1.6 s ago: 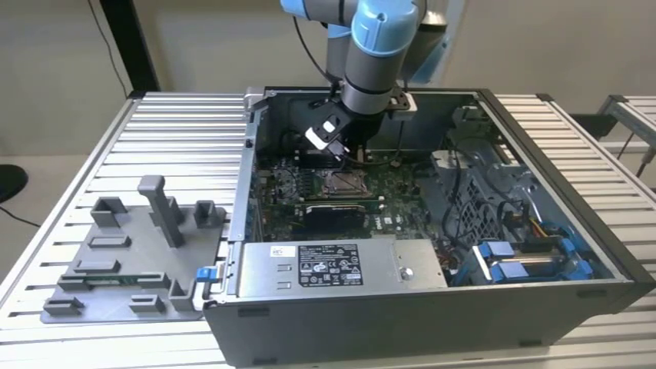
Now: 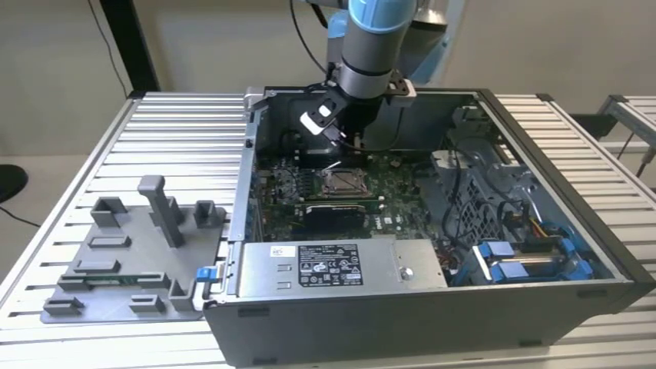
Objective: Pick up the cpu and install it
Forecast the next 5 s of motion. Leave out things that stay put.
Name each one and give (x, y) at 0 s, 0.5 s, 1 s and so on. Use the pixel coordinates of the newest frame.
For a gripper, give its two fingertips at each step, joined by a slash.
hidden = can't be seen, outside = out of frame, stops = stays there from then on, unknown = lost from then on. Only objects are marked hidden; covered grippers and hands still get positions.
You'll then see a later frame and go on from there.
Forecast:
gripper: (340, 160)/(340, 160) (329, 160)/(329, 160) (317, 159)/(317, 159) (314, 159)/(314, 159) (315, 160)/(315, 160) (315, 162)/(315, 162) (316, 162)/(316, 162) (318, 162)/(318, 162) (321, 162)/(321, 162) stops

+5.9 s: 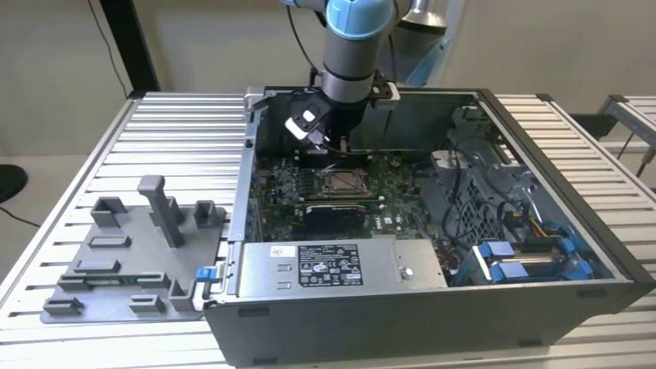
gripper: (330, 162)/(330, 162) (332, 162)/(332, 162) (334, 162)/(334, 162) (335, 161)/(335, 161) (337, 161)/(337, 161) (339, 162)/(339, 162) (341, 162)/(341, 162) (341, 159)/(341, 159) (338, 157)/(338, 157) (326, 156)/(326, 156) (315, 156)/(315, 156)

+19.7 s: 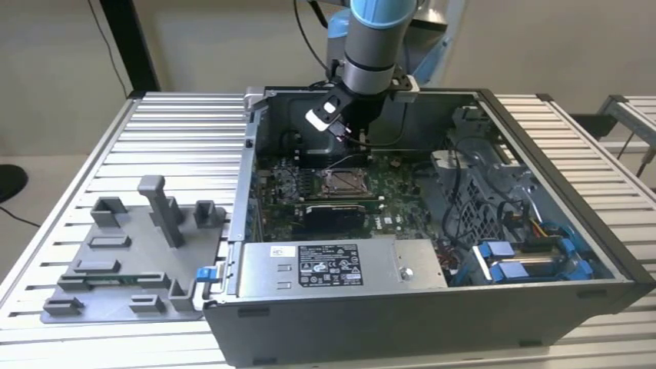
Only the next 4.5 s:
gripper: (346, 157)/(346, 157) (346, 157)/(346, 157) (347, 157)/(347, 157) (346, 156)/(346, 156) (344, 150)/(344, 150) (337, 147)/(337, 147) (336, 148)/(336, 148) (336, 144)/(336, 144) (337, 146)/(337, 146) (338, 150)/(338, 150)

